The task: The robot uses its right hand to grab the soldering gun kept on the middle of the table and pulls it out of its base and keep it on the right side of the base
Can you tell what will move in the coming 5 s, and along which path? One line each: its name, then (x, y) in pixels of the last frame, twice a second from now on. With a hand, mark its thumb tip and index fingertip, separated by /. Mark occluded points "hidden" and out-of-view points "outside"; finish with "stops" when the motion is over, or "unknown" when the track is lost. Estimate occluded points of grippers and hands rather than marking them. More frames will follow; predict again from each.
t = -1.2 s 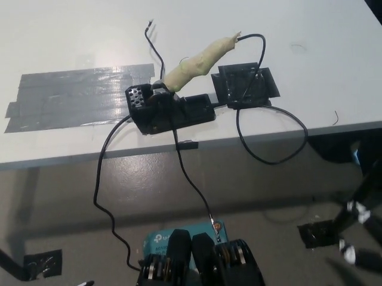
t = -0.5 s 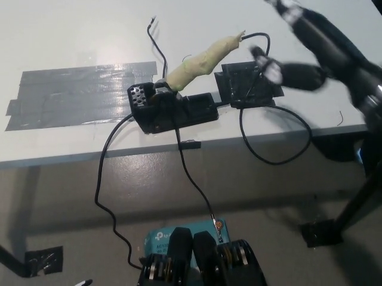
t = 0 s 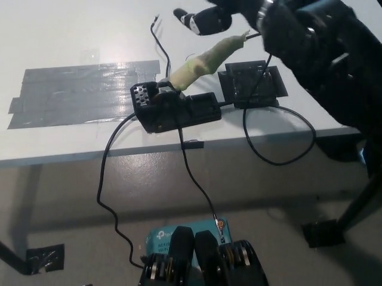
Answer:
soldering iron with yellow taped handle: (202, 63) (202, 63) (202, 63) (202, 63) (204, 65) (217, 61) (242, 37) (270, 14) (284, 49) (278, 103) (280, 104)
right hand: (175, 11)/(182, 0) (205, 62)/(179, 26) (224, 83)/(196, 52) (226, 71)/(204, 48) (229, 68)/(209, 46) (239, 63)/(225, 46) (266, 41)/(254, 23) (297, 29)/(288, 5) (306, 70)/(303, 43) (297, 122)/(298, 88) (298, 123)/(296, 81)

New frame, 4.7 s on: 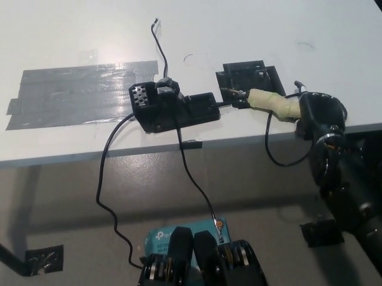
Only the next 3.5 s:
right hand: (297, 124)/(296, 82) (299, 122)/(295, 81) (301, 118)/(293, 66) (311, 106)/(303, 46) (316, 159)/(318, 92) (332, 276)/(356, 216) (340, 285)/(350, 232) (328, 266)/(341, 250)

